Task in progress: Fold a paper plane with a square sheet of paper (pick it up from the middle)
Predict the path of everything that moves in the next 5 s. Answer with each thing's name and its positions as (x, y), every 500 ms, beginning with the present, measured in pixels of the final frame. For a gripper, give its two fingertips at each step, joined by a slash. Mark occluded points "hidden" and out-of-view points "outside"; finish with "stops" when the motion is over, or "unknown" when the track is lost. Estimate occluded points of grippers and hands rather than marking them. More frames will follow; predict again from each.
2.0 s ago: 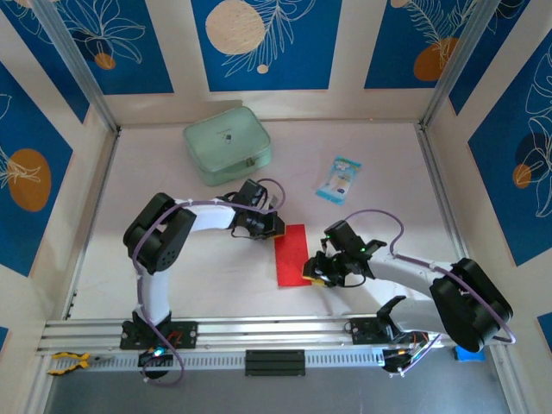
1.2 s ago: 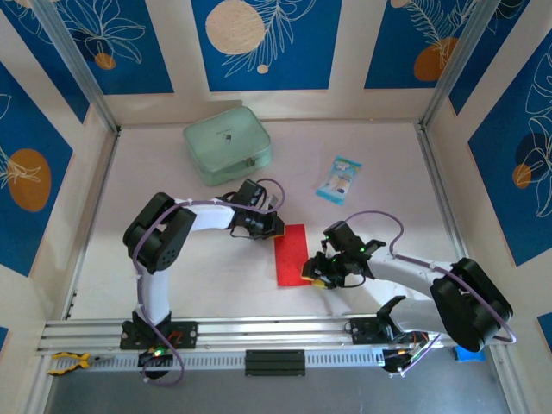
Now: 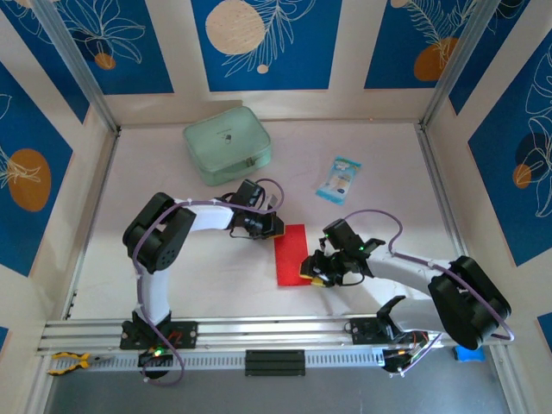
red folded paper: (292, 255) (292, 255) (292, 255) (292, 255) (292, 255) (292, 255) (290, 251) (286, 244) stops
robot's left gripper: (281, 234)/(284, 234) (282, 234)/(284, 234) (282, 235)/(285, 234) (282, 234)/(285, 233) (282, 235)/(285, 233) (282, 233)/(288, 231) (270, 223)/(277, 221) (253, 219)/(270, 220) (256, 219)/(272, 219) (274, 240)/(285, 247) (281, 250)/(297, 269)
robot's right gripper: (302, 274)/(311, 279) (297, 261)/(304, 266) (298, 261)/(305, 267) (300, 265)/(308, 272) (298, 263)/(305, 269) (299, 256)/(304, 261) (298, 252)/(298, 252) (292, 243)/(292, 243) stops

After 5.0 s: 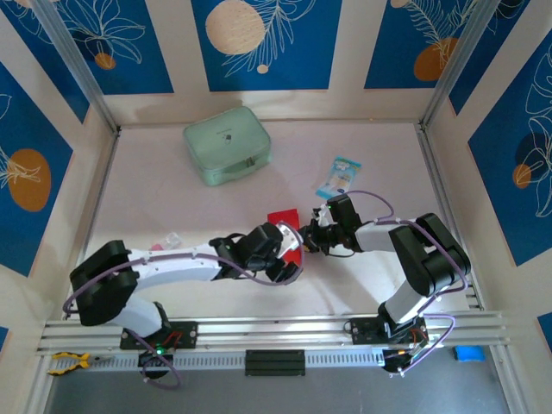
robot's left gripper: (281, 250)/(297, 268) (290, 253)/(305, 277) (289, 256)/(295, 266) (293, 261)/(293, 261) (293, 260)/(293, 260) (290, 260)/(290, 260) (291, 259)/(291, 260) (292, 257)/(293, 257) (292, 257)/(292, 257) (284, 252)/(285, 252) (277, 253)/(279, 253)
robot's right gripper: (293, 241)/(295, 242) (293, 241)/(295, 243) (294, 241)/(295, 243) (304, 234)/(307, 238) (314, 241)/(318, 244) (304, 259)/(305, 260) stops

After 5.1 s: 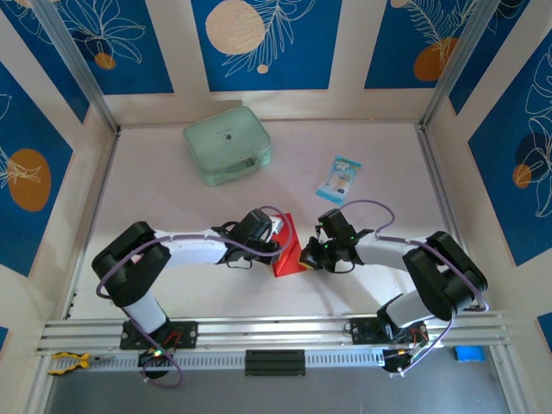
robot's right gripper: (301, 262)/(302, 262) (301, 262)/(302, 262) (301, 262)/(302, 262) (301, 262)/(302, 262) (302, 262)/(302, 262) (302, 262)/(302, 262) (302, 262)/(302, 262) (302, 262)/(303, 262) (293, 249)/(293, 249) (286, 245)/(286, 245) (290, 250)/(290, 250)

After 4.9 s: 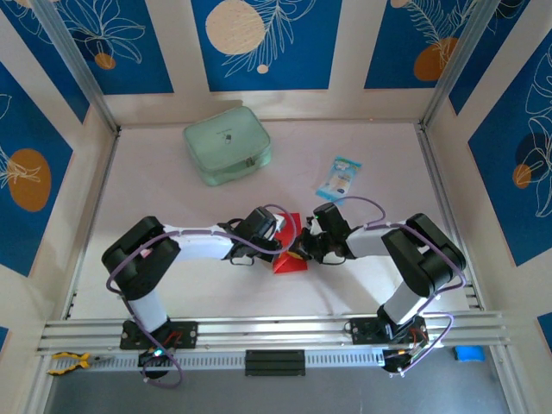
robot's left gripper: (275, 250)/(277, 250) (276, 249)/(278, 250) (276, 249)/(278, 250) (276, 249)/(278, 250) (276, 249)/(278, 250) (276, 249)/(278, 250) (272, 248)/(280, 252) (280, 247)/(283, 248) (290, 260)/(291, 261) (290, 262)/(291, 262) (286, 267)/(288, 268)
robot's right gripper: (289, 251)/(290, 251) (291, 241)/(291, 242) (295, 244)/(295, 244) (300, 240)/(300, 241) (296, 237)/(296, 237) (293, 248)/(293, 248) stops

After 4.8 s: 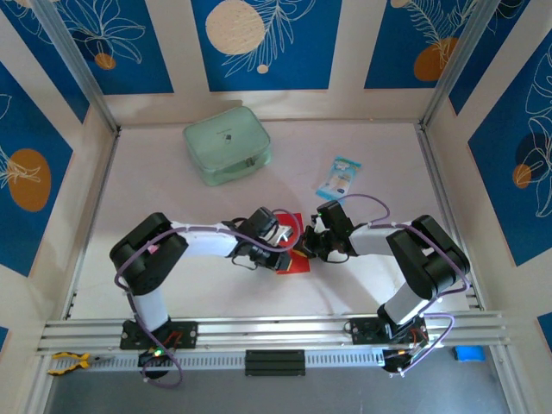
robot's left gripper: (287, 266)/(288, 267) (283, 270)/(285, 270) (278, 275)/(279, 275) (288, 258)/(289, 259) (284, 263)/(285, 263) stops
robot's right gripper: (295, 249)/(295, 249) (295, 249)/(295, 249) (296, 249)/(296, 249) (296, 249)/(296, 249) (296, 249)/(296, 250) (287, 251)/(287, 251) (293, 248)/(293, 248) (303, 237)/(304, 238) (288, 244)/(289, 244) (291, 254)/(291, 254) (301, 244)/(302, 245)

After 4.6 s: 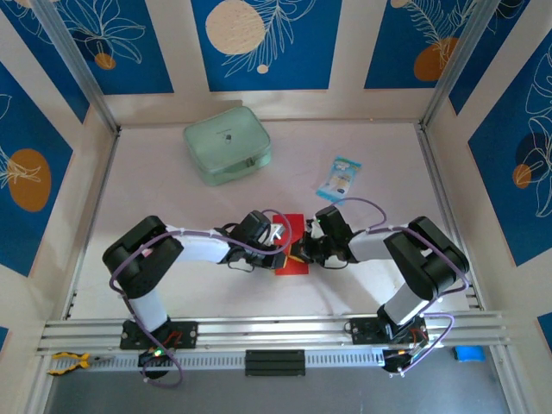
robot's left gripper: (283, 263)/(283, 263) (283, 263)/(283, 263) (283, 263)/(283, 263) (287, 255)/(288, 256) (290, 259)/(290, 259) (285, 261)/(286, 261) (288, 257)/(290, 257) (277, 266)/(279, 266) (282, 259)/(284, 259) (278, 269)/(280, 269) (273, 270)/(275, 271)
robot's right gripper: (291, 253)/(291, 254) (303, 243)/(304, 243) (298, 241)/(298, 241) (296, 248)/(297, 248) stops

